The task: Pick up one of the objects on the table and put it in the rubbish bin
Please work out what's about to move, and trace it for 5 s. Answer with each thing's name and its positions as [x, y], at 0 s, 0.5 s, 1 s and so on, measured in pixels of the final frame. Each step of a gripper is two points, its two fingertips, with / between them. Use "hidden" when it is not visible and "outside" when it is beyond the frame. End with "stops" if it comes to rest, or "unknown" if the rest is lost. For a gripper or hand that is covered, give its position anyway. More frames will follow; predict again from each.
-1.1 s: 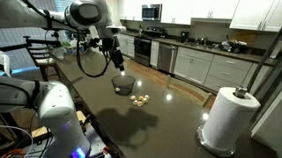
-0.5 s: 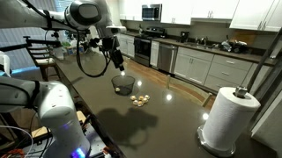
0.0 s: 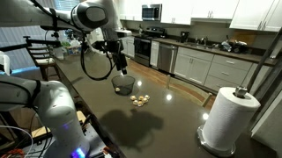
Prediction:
gripper: [125, 74]/[120, 71] [129, 80]/[122, 75] [135, 86]/[127, 80] [140, 93]/[132, 87] [142, 99]/[133, 92] [144, 99]/[135, 93] [145, 101]/[136, 96] [144, 105]/[135, 100] [142, 107]/[133, 101] [141, 105]/[136, 101] [139, 103]/[137, 102]

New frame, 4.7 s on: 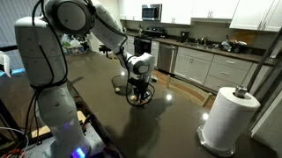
small orange-and-white creamer cup: [136, 102] [136, 102] [136, 102] [136, 102] [134, 96] [131, 90] [129, 85] [127, 79] [125, 78] [124, 85] [123, 89]
gripper: [141, 103]/[137, 101] [140, 104]/[136, 102] [139, 106]/[133, 102] [137, 105]/[134, 104] [136, 103]/[134, 102] [130, 92]/[128, 91] [129, 81]/[127, 80] [128, 77]/[126, 76] [127, 78]/[124, 77] [128, 77]/[122, 75] [128, 76]/[118, 72]

